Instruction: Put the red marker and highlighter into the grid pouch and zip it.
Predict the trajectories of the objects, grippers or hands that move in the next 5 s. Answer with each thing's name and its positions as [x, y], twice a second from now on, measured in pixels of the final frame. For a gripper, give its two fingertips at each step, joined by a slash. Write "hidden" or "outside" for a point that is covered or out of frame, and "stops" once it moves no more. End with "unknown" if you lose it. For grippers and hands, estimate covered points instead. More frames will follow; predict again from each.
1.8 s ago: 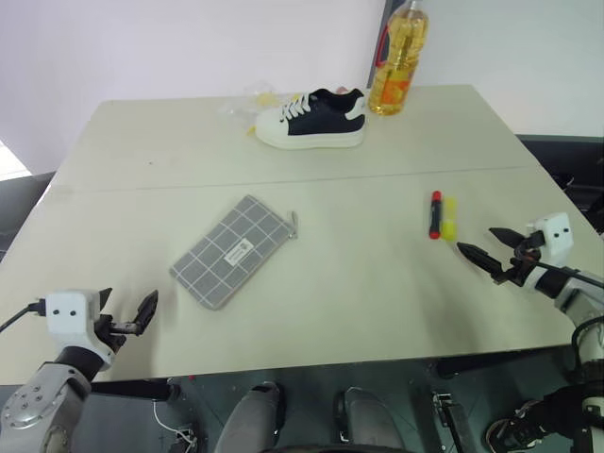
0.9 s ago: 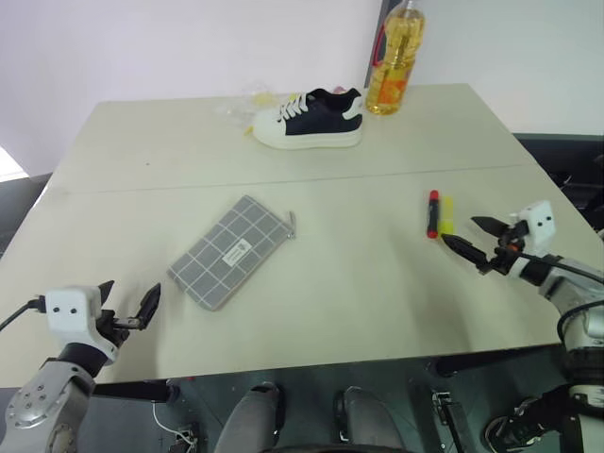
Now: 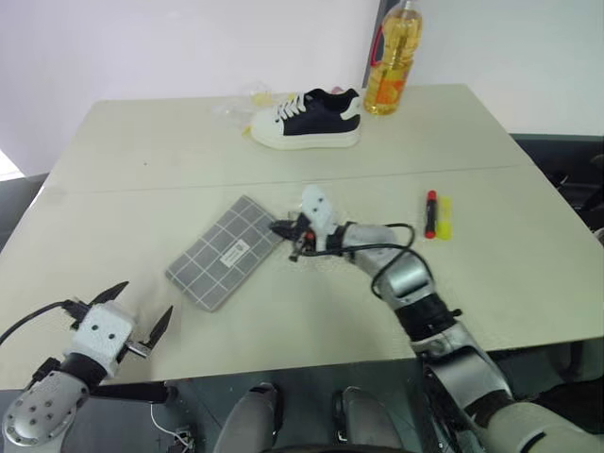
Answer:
gray grid zipper pouch: [231, 252] [226, 253] [224, 254] [259, 236] [276, 229] [280, 227] [291, 220] [304, 211] [316, 203] [314, 210] [313, 213]
left gripper: [129, 281]/[173, 305] [174, 268]/[200, 305] [225, 276]/[226, 289] [237, 249]/[243, 256] [247, 238]/[254, 242] [255, 238]/[262, 242] [269, 234]/[276, 238] [287, 229]/[294, 232] [304, 223]/[309, 226] [292, 226]/[299, 232] [285, 228]/[293, 234]
right gripper: [269, 226]/[271, 224] [266, 237]/[269, 230] [263, 240]/[267, 232] [297, 218]/[315, 192] [313, 214]/[336, 184] [317, 222]/[340, 197] [312, 229]/[328, 212] [307, 236]/[316, 226] [306, 244]/[309, 239] [375, 224]/[388, 208] [412, 215]/[431, 192]

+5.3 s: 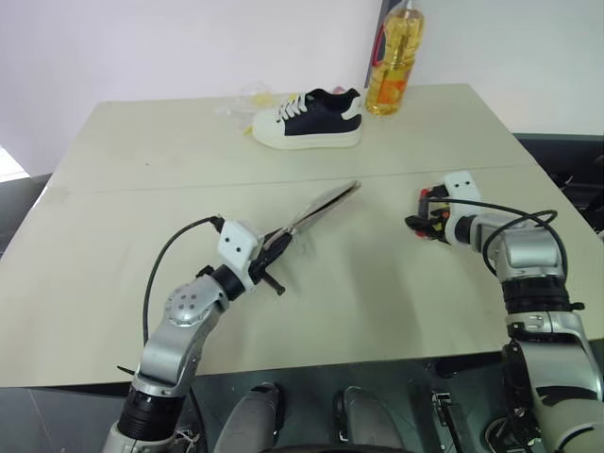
gray grid zipper pouch: [312, 211] [305, 209] [288, 209] [295, 212] [306, 220] [327, 239] [327, 231] [329, 220] [327, 218] [326, 215] [330, 220]
red and black marker: [424, 212] [397, 208] [376, 174] [362, 193] [357, 208] hidden hidden hidden hidden hidden hidden
yellow highlighter: [448, 218] hidden [448, 218] [448, 218] [448, 218] [448, 218] hidden [444, 217] [429, 215] [394, 216] [386, 220]
left gripper: [284, 227]/[292, 233] [277, 225]/[285, 229] [261, 219]/[270, 225] [267, 223]/[275, 230] [278, 232]/[284, 240] [301, 255]/[305, 263] [305, 246]/[310, 253] [312, 237]/[318, 242] [308, 233]/[313, 239] [303, 228]/[308, 234] [307, 232]/[313, 239]
right gripper: [405, 220]/[424, 194] [400, 220]/[406, 208] [390, 188]/[395, 175] [376, 203]/[380, 191] [367, 220]/[369, 208] [342, 245]/[344, 233] [369, 233]/[375, 199] [427, 214]/[447, 193] [422, 222]/[431, 199] [390, 227]/[398, 209] [384, 230]/[390, 212]

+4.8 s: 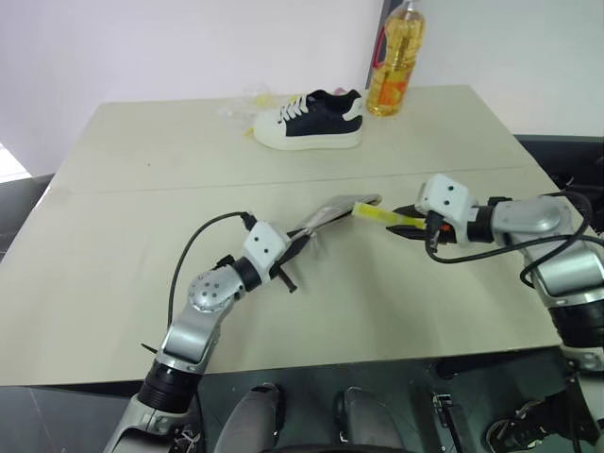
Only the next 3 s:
gray grid zipper pouch: [327, 216] [334, 226] [341, 222] [342, 207] [332, 191] [328, 202] [329, 220]
yellow highlighter: [389, 217] [382, 224] [367, 224] hidden hidden hidden hidden
left gripper: [305, 228]/[311, 235] [311, 238]/[316, 244] [316, 232]/[322, 239] [315, 210]/[323, 215] [313, 193]/[320, 197] [309, 203]/[316, 203] [306, 221]/[314, 223]
right gripper: [385, 228]/[393, 210] [381, 232]/[385, 214] [359, 231]/[361, 203] [361, 197]/[363, 161] [332, 208]/[339, 193] [376, 180]/[377, 173] [408, 176]/[415, 168]

